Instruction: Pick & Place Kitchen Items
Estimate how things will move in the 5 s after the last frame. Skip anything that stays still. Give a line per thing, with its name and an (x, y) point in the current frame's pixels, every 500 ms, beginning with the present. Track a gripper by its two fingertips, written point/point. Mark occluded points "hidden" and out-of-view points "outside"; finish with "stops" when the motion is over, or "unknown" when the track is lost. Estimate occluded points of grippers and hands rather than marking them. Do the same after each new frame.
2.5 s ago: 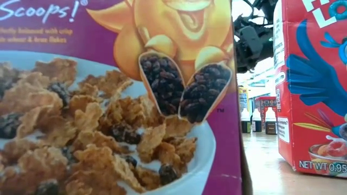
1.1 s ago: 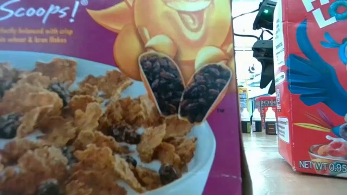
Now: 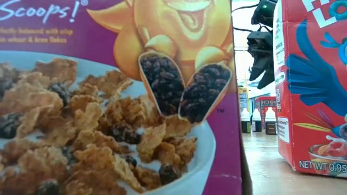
small red snack packet: (267, 112) (267, 112) (267, 112) (266, 112) (263, 111) (255, 91) (244, 61) (226, 35) hidden hidden hidden
black robot gripper: (250, 81)/(259, 89) (250, 88)/(265, 93) (250, 95)/(271, 97) (251, 102)/(275, 101) (252, 107)/(268, 105) (245, 86)/(256, 85) (234, 53)/(242, 54) (217, 31)/(224, 33) (202, 21)/(209, 22) (195, 16)/(203, 18) (195, 19)/(203, 20)

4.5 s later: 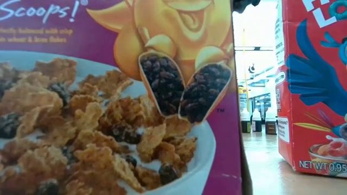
black robot gripper: (195, 16)/(203, 18) (195, 19)/(203, 20) (195, 21)/(203, 23) (195, 24)/(203, 25) (195, 28)/(203, 30) (195, 31)/(203, 33) stops

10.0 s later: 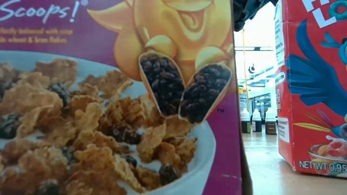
black robot gripper: (195, 36)/(203, 38) (195, 36)/(203, 38) (195, 36)/(203, 38) (195, 36)/(203, 38) (195, 36)/(203, 38) (195, 36)/(203, 38) (195, 44)/(205, 46) (190, 42)/(203, 44) (188, 41)/(201, 43) (185, 39)/(198, 41) (185, 39)/(198, 41)

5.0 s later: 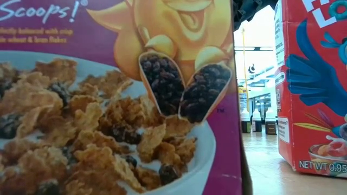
black robot gripper: (185, 39)/(198, 41) (185, 39)/(198, 41) (185, 39)/(198, 41) (185, 39)/(198, 41) (185, 39)/(198, 41) (180, 33)/(193, 35) (171, 25)/(185, 27) (168, 22)/(182, 24) (168, 23)/(182, 24) (168, 24)/(182, 25) (166, 20)/(180, 22)

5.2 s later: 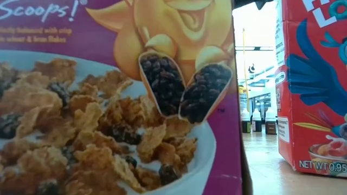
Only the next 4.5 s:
black robot gripper: (165, 17)/(179, 19) (165, 17)/(179, 19) (168, 19)/(182, 21) outside outside outside outside outside outside (198, 19)/(211, 21)

